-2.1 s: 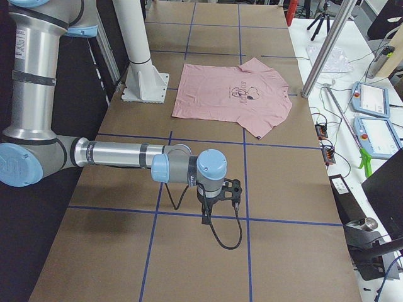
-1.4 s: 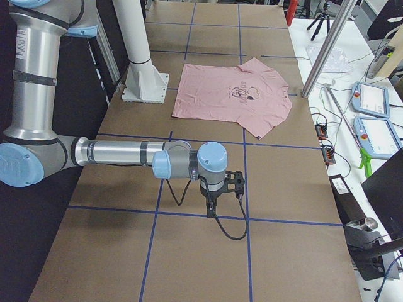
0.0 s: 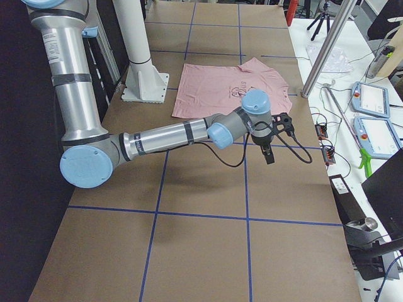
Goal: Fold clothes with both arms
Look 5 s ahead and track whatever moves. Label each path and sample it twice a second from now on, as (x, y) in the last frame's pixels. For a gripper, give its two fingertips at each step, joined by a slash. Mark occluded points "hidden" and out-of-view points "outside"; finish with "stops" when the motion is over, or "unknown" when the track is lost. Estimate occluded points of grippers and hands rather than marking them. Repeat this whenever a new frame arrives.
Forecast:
robot's left gripper: outside outside outside outside outside outside outside outside outside outside (256, 7)/(251, 12)
robot's right gripper: (263, 142)/(270, 161) (269, 117)/(272, 132) (267, 121)/(268, 133) (263, 128)/(263, 136) (261, 132)/(261, 139) (261, 134)/(261, 141) (262, 133)/(261, 134) (263, 113)/(263, 113) (263, 98)/(263, 99) (263, 91)/(262, 96) (274, 89)/(275, 100)

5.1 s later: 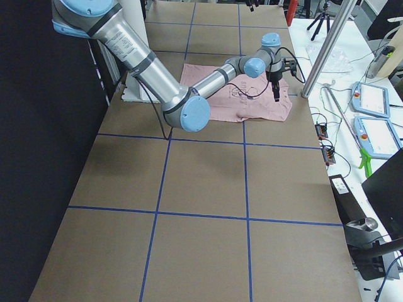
robot's left gripper: (257, 9)/(252, 14) (259, 34)/(258, 37) (257, 52)/(257, 56) (255, 57)/(255, 60) (254, 58)/(254, 61) (254, 60)/(254, 60) (256, 57)/(256, 57) (255, 61)/(255, 61) (256, 68)/(257, 70) (251, 59)/(251, 67) (232, 52)/(230, 57)
robot's right gripper: (275, 91)/(277, 102) (277, 113)/(283, 127) (277, 118)/(283, 133) (277, 119)/(283, 134) (277, 119)/(283, 135) (277, 119)/(283, 135) (277, 119)/(282, 135) (277, 119)/(283, 134) (277, 117)/(283, 133) (269, 106)/(273, 121) (232, 95)/(230, 108)

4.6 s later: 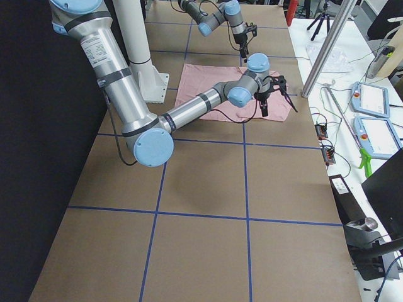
robot's left gripper: (247, 56)/(246, 63) (225, 53)/(223, 57) (198, 62)/(197, 66) (187, 65)/(186, 69) (186, 64)/(186, 68) (186, 65)/(186, 68) stops
robot's right gripper: (262, 101)/(265, 116) (221, 95)/(218, 108) (188, 101)/(183, 112) (176, 102)/(172, 112) (176, 102)/(172, 112) (176, 102)/(172, 112) (176, 102)/(172, 112) (176, 102)/(172, 112) (176, 103)/(172, 112) (176, 103)/(172, 113) (174, 107)/(170, 115)

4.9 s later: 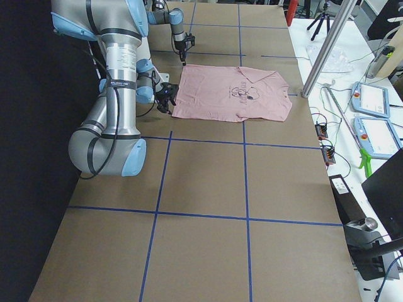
robot's left gripper: (185, 67)/(185, 67) (185, 67)/(185, 67) (187, 67)/(187, 67) (188, 67)/(188, 67) (188, 66)/(188, 66) (188, 66)/(188, 66) (188, 66)/(188, 66) (188, 66)/(188, 66) (188, 65)/(188, 65) (184, 53)/(184, 53) (183, 33)/(183, 33)
robot's right gripper: (175, 106)/(170, 114) (171, 109)/(168, 115) (173, 110)/(170, 116) (178, 112)/(175, 117) (179, 112)/(176, 117) (179, 113)/(177, 118) (178, 114)/(175, 119) (177, 114)/(175, 118) (177, 114)/(177, 114) (176, 100)/(176, 101) (169, 76)/(169, 76)

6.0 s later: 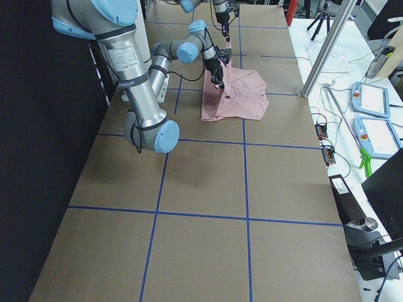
pink T-shirt: (232, 91) (235, 93) (237, 95) (238, 95) (238, 95) (238, 95) (238, 95) (237, 92) (237, 90) (236, 87) (249, 79)
robot's left gripper: (229, 42)/(229, 42) (245, 49)/(245, 49) (254, 58)/(253, 59) (257, 51)/(255, 58) (239, 50)/(236, 57) (217, 62)/(215, 66) (214, 67)/(213, 71) (214, 69)/(214, 71) (216, 67)/(216, 67) (235, 54)/(235, 55) (261, 52)/(261, 52)
robot's right gripper: (224, 89)/(224, 89) (243, 97)/(243, 98) (260, 115)/(260, 116) (263, 115)/(263, 122) (257, 107)/(258, 118) (257, 105)/(257, 116) stops

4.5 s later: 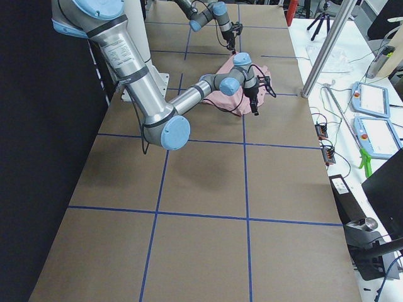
pink T-shirt: (236, 87) (248, 79) (253, 77) (255, 77) (256, 77) (256, 77) (255, 77) (253, 79) (245, 83) (237, 88) (232, 90)
robot's left gripper: (234, 55)/(234, 55) (261, 52)/(261, 52) (274, 53)/(274, 54) (272, 46)/(270, 53) (271, 45)/(268, 52) (271, 45)/(268, 52) (271, 45)/(268, 52) (270, 45)/(268, 52) (271, 45)/(268, 52) (271, 45)/(268, 52) (266, 50)/(264, 56)
robot's right gripper: (256, 104)/(257, 115) (256, 104)/(256, 115) (256, 102)/(256, 113) (254, 91)/(251, 102) (245, 88)/(243, 96) (239, 92)/(237, 98) (236, 94)/(235, 98) (235, 96)/(235, 96) (229, 96)/(229, 96) (207, 97)/(207, 97) (201, 100)/(201, 100)

